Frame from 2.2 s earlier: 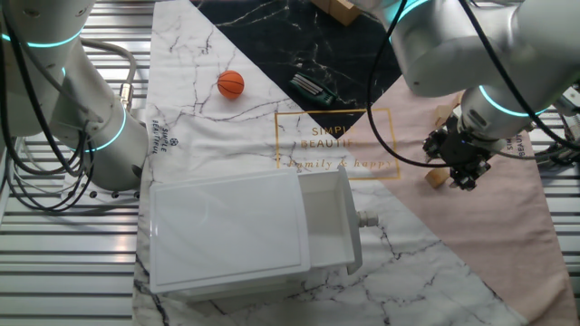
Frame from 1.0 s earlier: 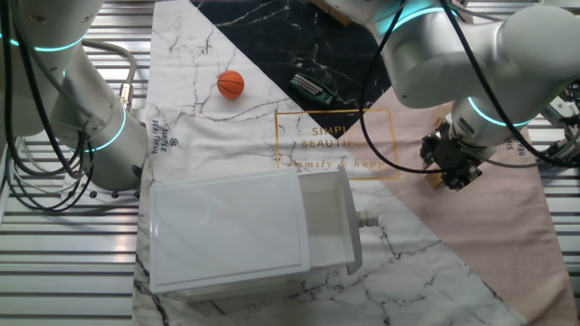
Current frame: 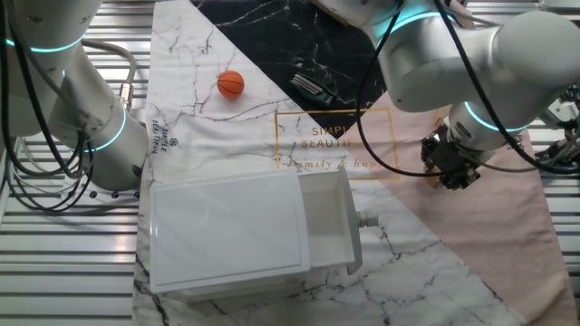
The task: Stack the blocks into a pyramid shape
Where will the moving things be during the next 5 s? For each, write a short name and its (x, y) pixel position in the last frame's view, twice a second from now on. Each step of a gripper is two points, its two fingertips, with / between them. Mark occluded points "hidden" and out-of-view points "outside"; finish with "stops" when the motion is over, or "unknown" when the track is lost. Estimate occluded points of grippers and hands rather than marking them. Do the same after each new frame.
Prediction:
small orange-brown wooden cube: (437, 177) (438, 174) (440, 170) (441, 165) (442, 161) (443, 159) (445, 158) (447, 157) stops
gripper: (429, 174)/(438, 183) (429, 173)/(439, 182) (430, 172)/(441, 179) (432, 169)/(444, 174) (435, 164)/(448, 168) (434, 162)/(447, 164) (435, 162)/(447, 163) (439, 161)/(451, 162) stops

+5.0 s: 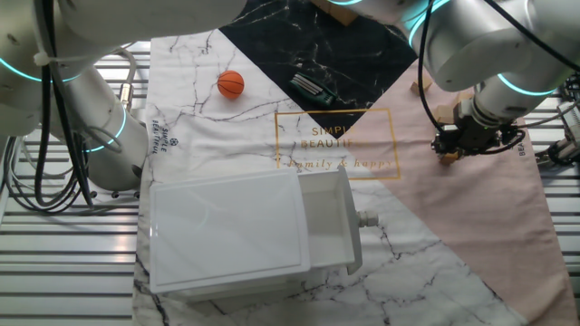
small orange-brown wooden cube: (449, 154) (451, 155) (452, 152) (453, 149) (453, 145) stops

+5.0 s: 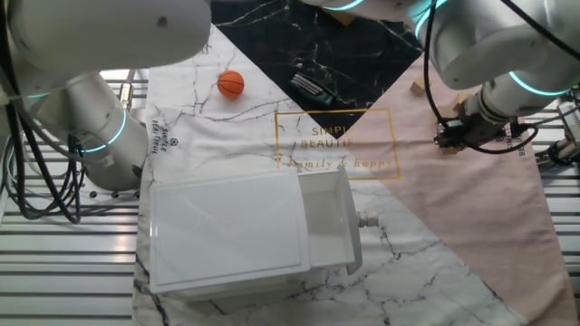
small orange-brown wooden cube: (450, 142) (452, 139) (452, 135) (452, 129) stops
gripper: (443, 149)/(456, 149) (444, 146)/(457, 146) (443, 139)/(456, 139) (445, 133)/(458, 133) stops

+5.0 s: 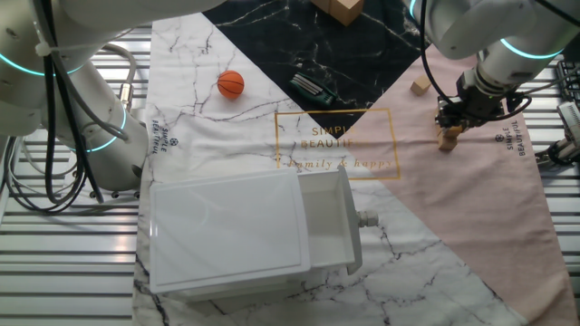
gripper: (445, 131)/(458, 131) (445, 132)/(458, 131) (445, 132)/(458, 131) (445, 132)/(458, 132) (445, 132)/(458, 132) (444, 132)/(460, 132) (442, 132)/(461, 132) (442, 132)/(460, 132) (442, 131)/(461, 131) (438, 126)/(466, 127) (442, 111)/(471, 113)

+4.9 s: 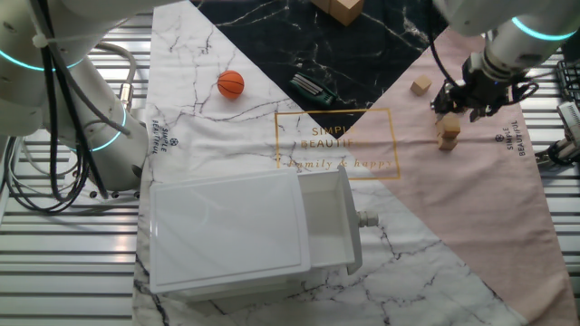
gripper: (441, 113)/(470, 116) (449, 95)/(473, 99) (446, 95)/(464, 99) (444, 94)/(462, 97) (445, 93)/(463, 97) (444, 94)/(462, 97) (444, 93)/(462, 97) (445, 93)/(464, 96) (460, 92)/(478, 95) stops

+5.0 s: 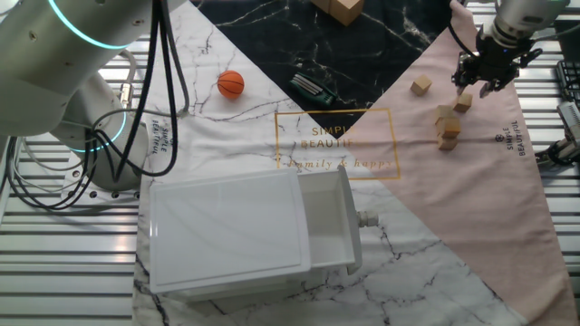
small pale wooden cube: (463, 102) (463, 102) (464, 103) (464, 103) (465, 103) (467, 98) (469, 91) (466, 87) (462, 87) (456, 92) (453, 95)
gripper: (460, 95)/(478, 97) (456, 100)/(474, 102) (456, 102)/(474, 104) (457, 102)/(473, 104) (459, 103)/(471, 104) (461, 101)/(472, 103) (464, 93)/(475, 95) (459, 88)/(471, 89) (458, 87)/(469, 88) (451, 93)/(463, 93) (446, 97)/(457, 98)

